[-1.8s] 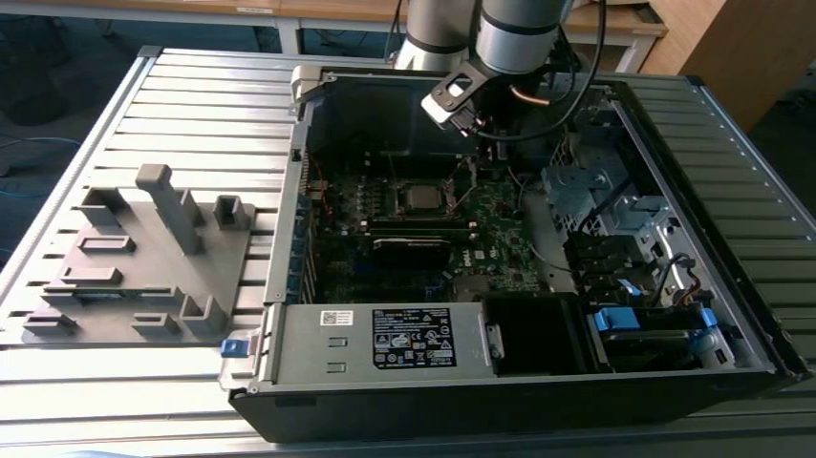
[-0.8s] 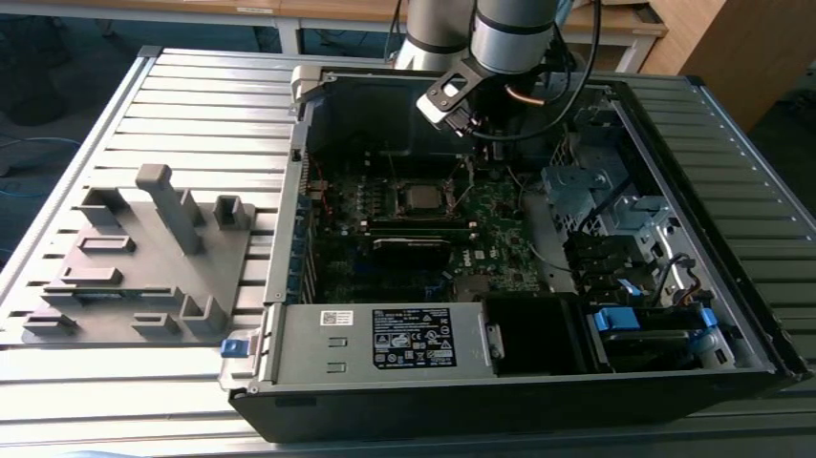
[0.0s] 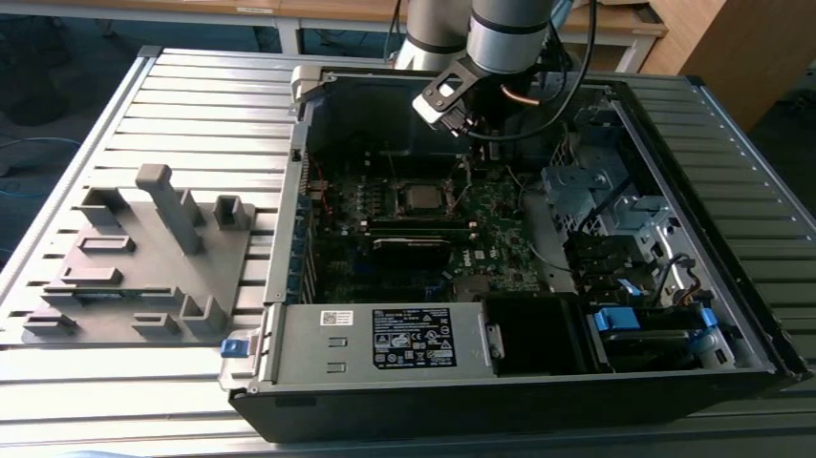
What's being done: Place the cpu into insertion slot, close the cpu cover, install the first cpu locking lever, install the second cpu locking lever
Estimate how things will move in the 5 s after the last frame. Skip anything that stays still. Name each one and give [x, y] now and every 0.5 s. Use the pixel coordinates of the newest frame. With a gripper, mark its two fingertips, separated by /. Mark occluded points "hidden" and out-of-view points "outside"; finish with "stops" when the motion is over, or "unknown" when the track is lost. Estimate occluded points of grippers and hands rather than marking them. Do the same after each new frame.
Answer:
metal CPU socket cover: [458, 181] [456, 181] [455, 181] [453, 181] [449, 183] [442, 187] [435, 192] [429, 196] stops
gripper: [477, 177]/[477, 176] [475, 177]/[475, 176] [473, 177]/[473, 177] [471, 177]/[471, 177] [468, 177]/[468, 177] [464, 177]/[464, 177] [461, 178]/[461, 177] [460, 178]/[460, 177] [460, 178]/[460, 177] [456, 178]/[456, 178] [449, 179]/[449, 178]

